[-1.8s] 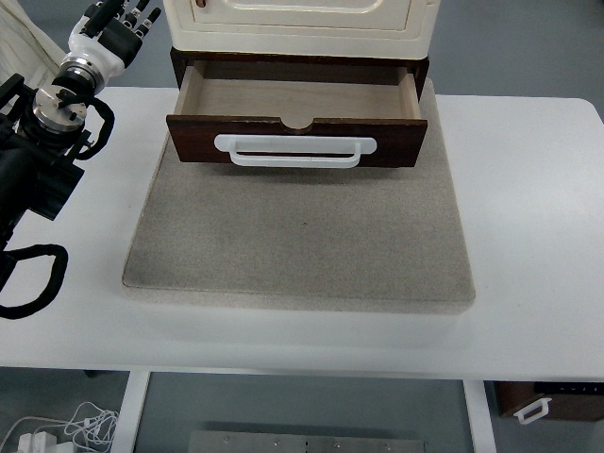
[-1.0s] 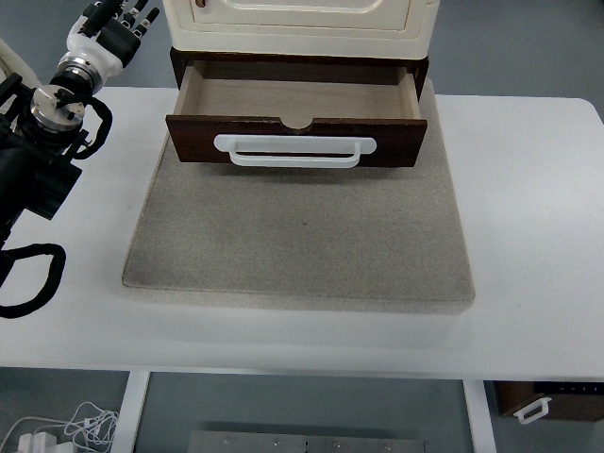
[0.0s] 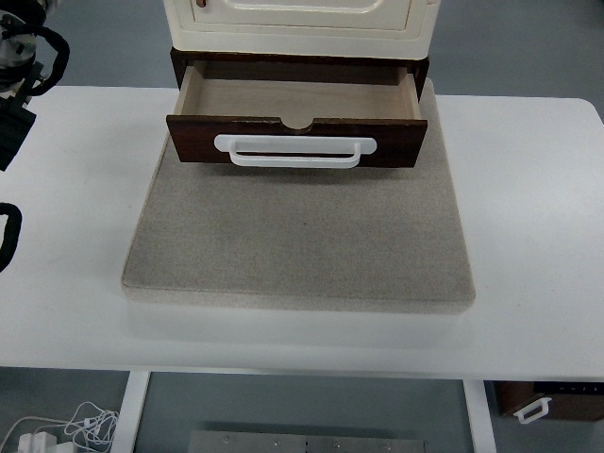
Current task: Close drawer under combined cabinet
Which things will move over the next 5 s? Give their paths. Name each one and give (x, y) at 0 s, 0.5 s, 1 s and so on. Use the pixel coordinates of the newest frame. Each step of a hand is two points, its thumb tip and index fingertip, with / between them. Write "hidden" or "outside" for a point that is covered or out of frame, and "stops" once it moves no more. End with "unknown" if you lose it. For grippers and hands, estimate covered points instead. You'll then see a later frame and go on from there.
black and white robot hand: outside outside outside outside outside (388, 238)/(493, 140) (323, 302)/(415, 245) (290, 284)/(364, 234) (282, 268)/(348, 218) (281, 260)/(343, 211) (277, 251)/(336, 201)

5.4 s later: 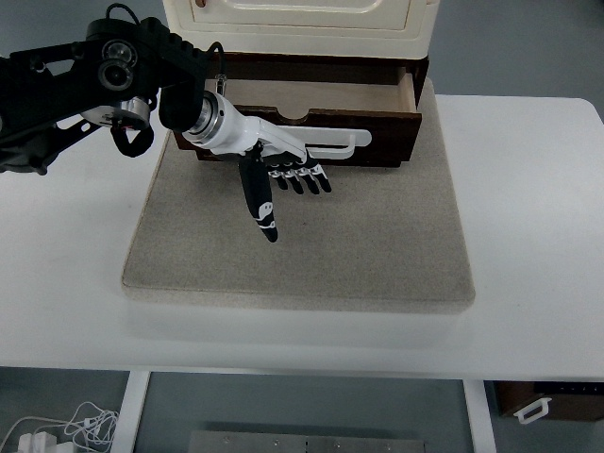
dark wooden drawer with white handle: (294, 111) (294, 107) (295, 103) (296, 101) (297, 98) (297, 96) stops
black and white robot hand: (274, 241)/(329, 191) (287, 225)/(339, 175) (291, 213)/(339, 163) (292, 208)/(339, 160) (292, 201)/(336, 154) (285, 194)/(328, 147) (282, 190)/(323, 141) (280, 182)/(318, 134) (279, 180)/(317, 132) (282, 180)/(319, 131) (323, 173)/(366, 120)

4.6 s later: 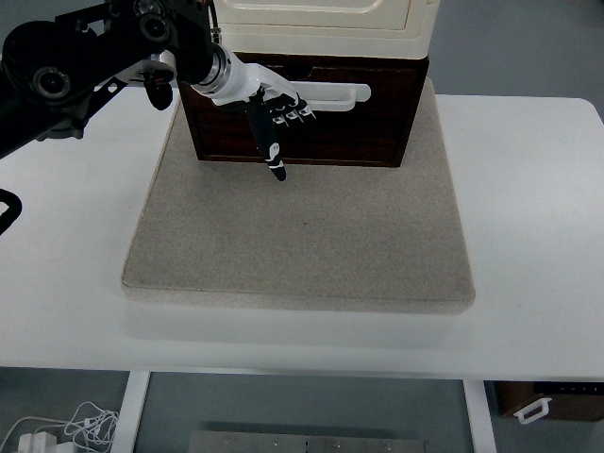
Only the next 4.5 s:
black and white robot hand: (282, 179)/(320, 130) (334, 170)/(379, 115) (411, 77)/(461, 3) outside outside outside outside outside (95, 1)/(107, 0) (102, 5)/(113, 0)

